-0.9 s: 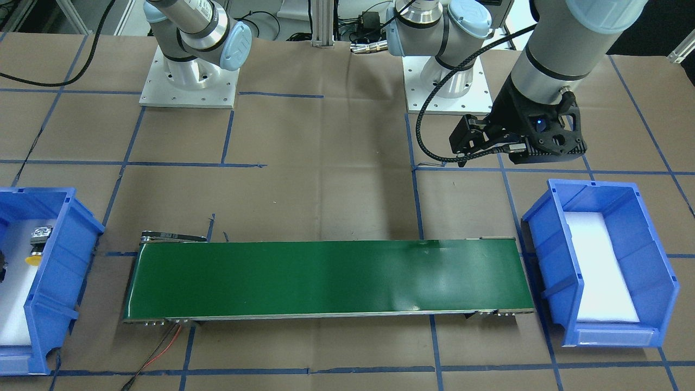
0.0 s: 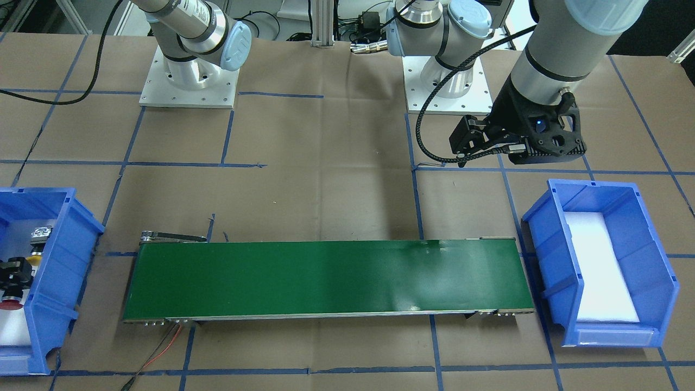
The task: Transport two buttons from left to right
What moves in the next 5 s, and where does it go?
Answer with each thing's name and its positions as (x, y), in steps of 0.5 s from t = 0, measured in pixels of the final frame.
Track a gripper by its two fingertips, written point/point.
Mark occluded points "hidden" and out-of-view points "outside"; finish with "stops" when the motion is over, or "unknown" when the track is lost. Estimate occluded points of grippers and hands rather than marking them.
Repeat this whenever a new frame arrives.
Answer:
robot's right gripper: (28, 283)/(7, 286) (35, 285)/(4, 289) (26, 282)/outside outside (79, 186)/(20, 185) (176, 143)/(119, 140) (195, 141)/(141, 137) stops

